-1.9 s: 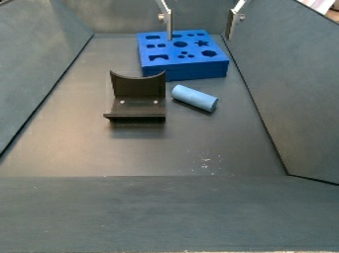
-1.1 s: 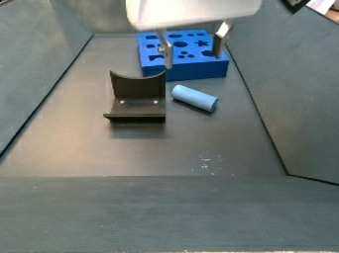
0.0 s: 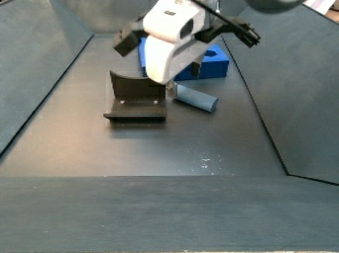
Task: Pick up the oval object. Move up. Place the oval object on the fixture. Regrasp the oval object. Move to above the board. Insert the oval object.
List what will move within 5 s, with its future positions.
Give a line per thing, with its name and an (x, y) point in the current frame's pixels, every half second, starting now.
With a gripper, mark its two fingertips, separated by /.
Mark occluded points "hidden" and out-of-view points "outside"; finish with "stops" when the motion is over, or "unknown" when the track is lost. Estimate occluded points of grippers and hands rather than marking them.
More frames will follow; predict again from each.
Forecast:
light blue oval peg: (194, 98) (194, 98) (194, 98) (195, 100) (195, 101) (195, 101) (195, 101) (195, 100) (197, 100) (197, 93) (197, 87)
gripper: (173, 95)/(193, 77) (181, 100)/(197, 81) (180, 108)/(196, 88) (186, 116)/(201, 96) (193, 106)/(209, 88) (191, 111)/(208, 92) (191, 112)/(208, 93) (192, 105)/(200, 97) (193, 106)/(201, 97) (193, 104)/(201, 96) (194, 93)/(202, 85)

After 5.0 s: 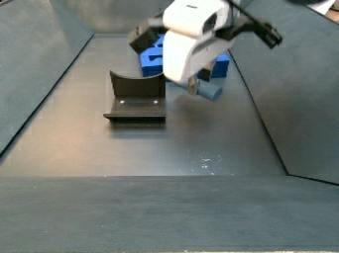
light blue oval peg: (197, 87) (199, 72) (201, 50) (201, 27) (188, 18) (173, 16) (159, 15) (146, 18) (135, 25) (137, 50) (137, 72)
gripper: (194, 93)/(202, 85) (195, 77)/(204, 70) (197, 56)/(206, 50) (199, 31)/(209, 26) (178, 21)/(194, 18) (161, 18)/(181, 17) (150, 18)/(170, 18) (127, 25)/(147, 27) (125, 22)/(146, 24) (126, 42)/(146, 42) (127, 78)/(145, 77)

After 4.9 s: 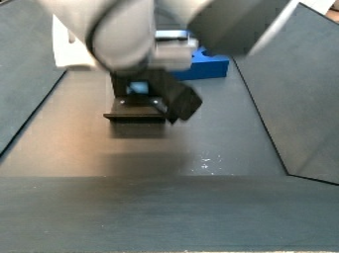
light blue oval peg: (138, 70) (136, 79) (134, 89) stops
gripper: (127, 71)/(145, 71) (127, 87)/(144, 87) (116, 84)/(153, 83) (109, 56)/(151, 55) (108, 30)/(152, 29) (111, 6)/(155, 4) (111, 10)/(155, 6) (111, 11)/(156, 8) (112, 9)/(158, 7) (111, 8)/(159, 6) (111, 7)/(159, 3)

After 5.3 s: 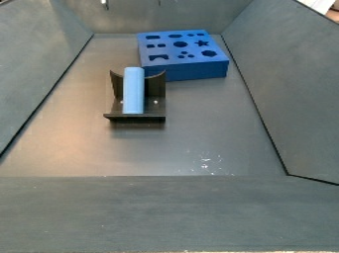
light blue oval peg: (133, 91) (133, 91) (133, 91) (135, 83) (136, 75) (137, 57) (138, 34) (138, 10) hidden hidden hidden
gripper: (111, 8)/(159, 4) (116, 41)/(160, 38) (120, 68)/(160, 66) (121, 86)/(159, 84) (130, 76)/(148, 75) (129, 52)/(148, 51) (127, 20)/(149, 18) outside outside outside outside

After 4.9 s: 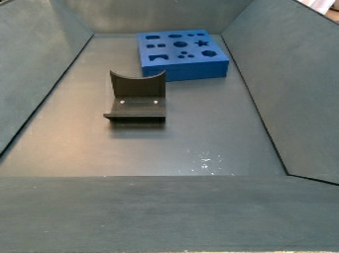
light blue oval peg: hidden hidden hidden (169, 0) (167, 1) (171, 8) (176, 12) (176, 15) (177, 19) (175, 20) (174, 20)
gripper: outside outside outside outside outside (163, 2)/(176, 1) (170, 6)/(182, 5) (170, 10)/(182, 10) (171, 15)/(183, 14) (171, 15)/(183, 14) (167, 18)/(179, 16)

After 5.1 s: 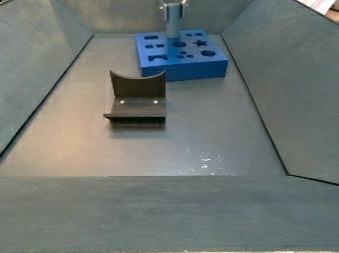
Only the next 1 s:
light blue oval peg: (174, 21) (176, 25) (178, 29)
gripper: (168, 18)/(179, 17) (171, 24)/(183, 23) (174, 30)/(185, 29)

